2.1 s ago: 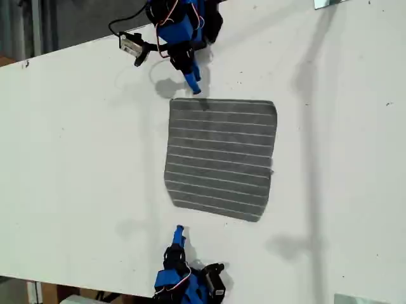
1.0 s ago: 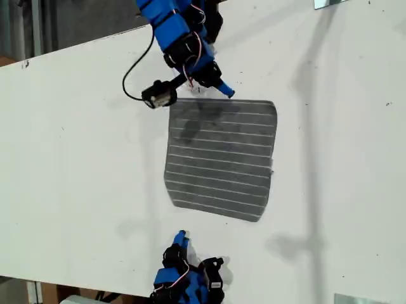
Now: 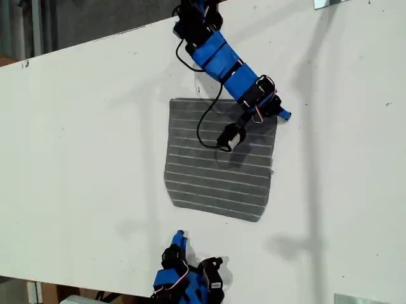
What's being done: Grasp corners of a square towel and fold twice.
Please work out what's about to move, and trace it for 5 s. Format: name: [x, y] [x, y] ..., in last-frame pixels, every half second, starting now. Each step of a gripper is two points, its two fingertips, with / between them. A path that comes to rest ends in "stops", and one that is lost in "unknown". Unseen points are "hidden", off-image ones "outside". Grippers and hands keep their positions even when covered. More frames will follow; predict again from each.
gray striped towel: [220, 157] [220, 157] [220, 157] [220, 157] [222, 158] [224, 159] [218, 160] [203, 164] [186, 167] [181, 169] [187, 168]
robot's left gripper: [182, 234]/[184, 237] [183, 233]/[184, 237] [201, 237]/[202, 242] [246, 222]/[243, 229] [255, 216]/[252, 224] [267, 209]/[266, 210] [265, 200]/[265, 200] [200, 204]/[200, 204] [157, 213]/[157, 214] [158, 213]/[158, 213] [181, 214]/[181, 215]
robot's right gripper: [260, 99]/[279, 113] [262, 104]/[262, 104] [260, 104]/[261, 104] [260, 104]/[260, 104] [260, 103]/[261, 104] [261, 102]/[261, 103] [250, 101]/[251, 102] [208, 112]/[208, 112] [157, 118]/[157, 118] [160, 114]/[160, 115] [182, 109]/[182, 109]

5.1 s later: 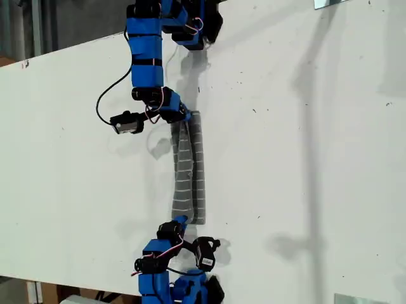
gray striped towel: [188, 168] [189, 169] [192, 171] [191, 172] [188, 160] [187, 141] [185, 134] [183, 142] [182, 147] stops
robot's left gripper: [184, 214]/[184, 214] [190, 213]/[190, 214] [176, 226]/[179, 236] [177, 235]/[181, 243] [179, 233]/[183, 242] [183, 235]/[187, 242] [177, 233]/[182, 240] [172, 236]/[177, 242] stops
robot's right gripper: [184, 108]/[184, 109] [191, 111]/[192, 113] [181, 106]/[188, 126] [182, 102]/[188, 121] [182, 107]/[183, 109] [185, 86]/[185, 86] [178, 75]/[178, 75] [162, 115]/[162, 115] [171, 143]/[172, 144] [159, 149]/[167, 164] [179, 118]/[184, 132]

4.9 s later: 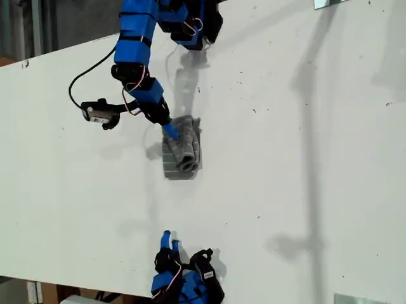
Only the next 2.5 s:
gray striped towel: [182, 148] [182, 149] [181, 158] stops
robot's left gripper: [172, 236]/[176, 242] [172, 236]/[176, 242] [172, 236]/[176, 242] [172, 236]/[176, 242] [173, 235]/[177, 241] [192, 230]/[192, 233]
robot's right gripper: [168, 120]/[172, 134] [192, 130]/[198, 144] [192, 159]/[200, 171] [190, 136]/[199, 148] [190, 93]/[188, 101] [197, 81]/[193, 91]

